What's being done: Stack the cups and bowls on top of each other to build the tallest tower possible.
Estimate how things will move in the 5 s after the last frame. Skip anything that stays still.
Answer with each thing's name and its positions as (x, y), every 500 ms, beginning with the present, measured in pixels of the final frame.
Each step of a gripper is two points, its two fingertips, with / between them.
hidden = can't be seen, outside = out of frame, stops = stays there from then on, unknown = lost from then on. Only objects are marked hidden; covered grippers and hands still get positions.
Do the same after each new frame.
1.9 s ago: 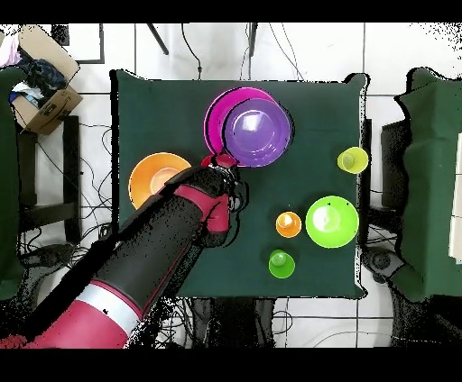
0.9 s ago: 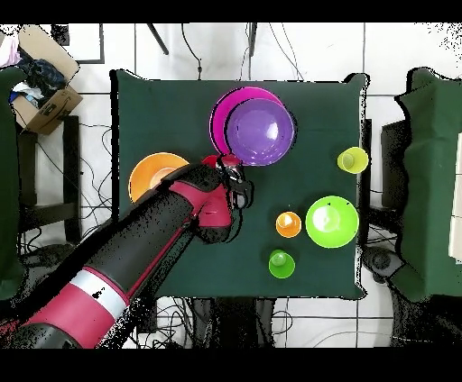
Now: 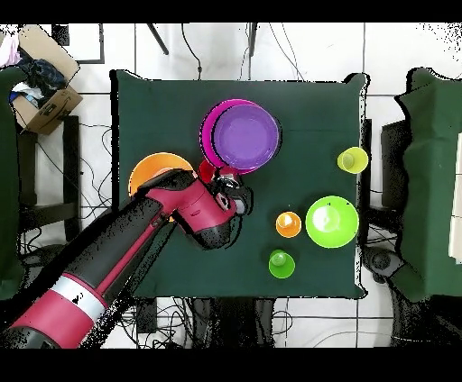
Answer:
purple bowl: (246, 136) (248, 133) (247, 129) (250, 124) (258, 122) (264, 127) (263, 130) (261, 129) (260, 128) (259, 130) (256, 136)
magenta bowl: (238, 137) (241, 138) (242, 134) (244, 128) (249, 124) (253, 126) (252, 127) (249, 126) (249, 125) (248, 127) (244, 133)
gripper: (232, 168)/(232, 168) (231, 167)/(231, 167) (231, 164)/(231, 164) (234, 158)/(234, 158) (233, 152)/(233, 152) (232, 152)/(232, 152) (232, 153)/(232, 153) (230, 152)/(230, 152) (229, 152)/(229, 152) (228, 153)/(228, 153) (225, 159)/(225, 159)

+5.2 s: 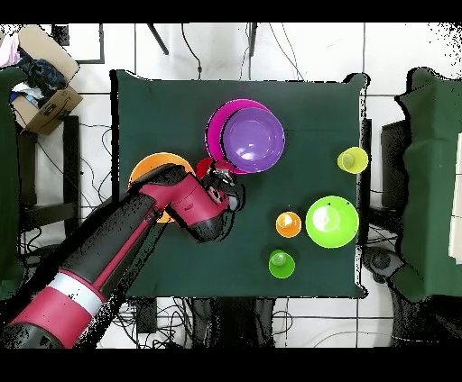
gripper: (224, 162)/(224, 162) (225, 163)/(225, 163) (225, 163)/(225, 163) (225, 168)/(227, 157) (225, 169)/(226, 157) (222, 171)/(222, 159) (219, 169)/(218, 157) (220, 169)/(219, 157) (221, 168)/(219, 156) (220, 169)/(217, 157) (225, 176)/(223, 164)

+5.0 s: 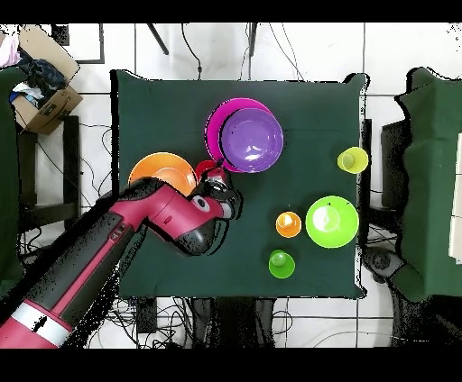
gripper: (225, 176)/(223, 164) (235, 185)/(234, 173) (244, 192)/(245, 179) (253, 205)/(252, 191) (258, 215)/(256, 202) (264, 217)/(261, 204) (268, 215)/(265, 201) (267, 210)/(262, 196) (259, 205)/(252, 192) (253, 202)/(244, 191) (246, 199)/(237, 187)

